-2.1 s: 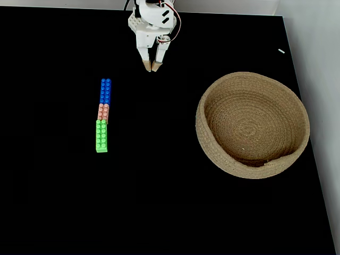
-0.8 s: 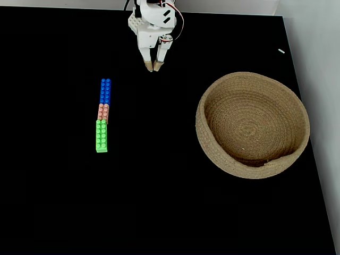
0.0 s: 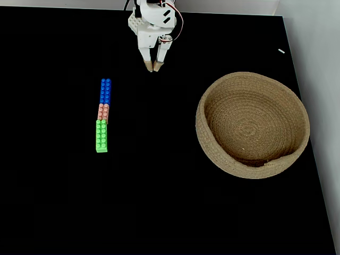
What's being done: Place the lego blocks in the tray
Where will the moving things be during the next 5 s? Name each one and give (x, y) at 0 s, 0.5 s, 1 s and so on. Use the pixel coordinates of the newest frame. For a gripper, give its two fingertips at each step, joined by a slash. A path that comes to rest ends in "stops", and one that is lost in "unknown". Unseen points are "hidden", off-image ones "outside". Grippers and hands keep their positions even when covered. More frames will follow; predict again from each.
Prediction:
blue lego block: (105, 93) (105, 93) (105, 93) (105, 93) (105, 93) (104, 93) (100, 96) (138, 104) (187, 113) (236, 123) (235, 125)
white robot gripper: (151, 71)/(156, 71) (137, 70)/(152, 69) (122, 68)/(148, 67) (95, 76)/(121, 76) (86, 89)/(113, 90) (91, 93)/(117, 94) (92, 97)/(108, 101) (132, 99)/(153, 98) (182, 99)/(210, 93) (232, 99)/(268, 89) (150, 99)/(186, 95)

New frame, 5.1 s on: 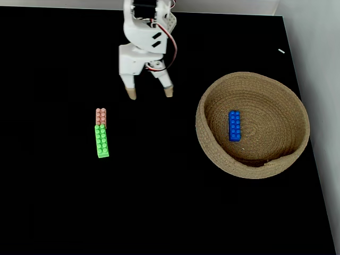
pink lego block: (101, 118) (101, 118) (101, 118) (101, 118) (103, 116) (130, 111) (197, 107) (203, 114) (210, 121) stops
white robot gripper: (134, 99)/(169, 97) (93, 101)/(126, 101) (85, 113)/(116, 114) (90, 119)/(116, 121) (95, 122)/(113, 125) (123, 118)/(138, 120) (189, 114)/(207, 113) (164, 109)/(190, 106) (139, 103)/(174, 100) (115, 114)/(149, 110) (91, 129)/(122, 125)

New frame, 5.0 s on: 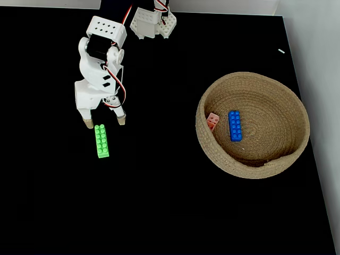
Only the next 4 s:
green lego block: (101, 141) (101, 142) (101, 142) (118, 138) (158, 127) (198, 116) (222, 110) stops
white robot gripper: (91, 129)/(122, 125) (92, 137)/(117, 136) (93, 146)/(113, 147) (107, 144)/(126, 145) (142, 126)/(166, 124) (177, 108)/(206, 103) (167, 94)/(185, 90) (143, 85)/(147, 84) (148, 76)/(154, 76)

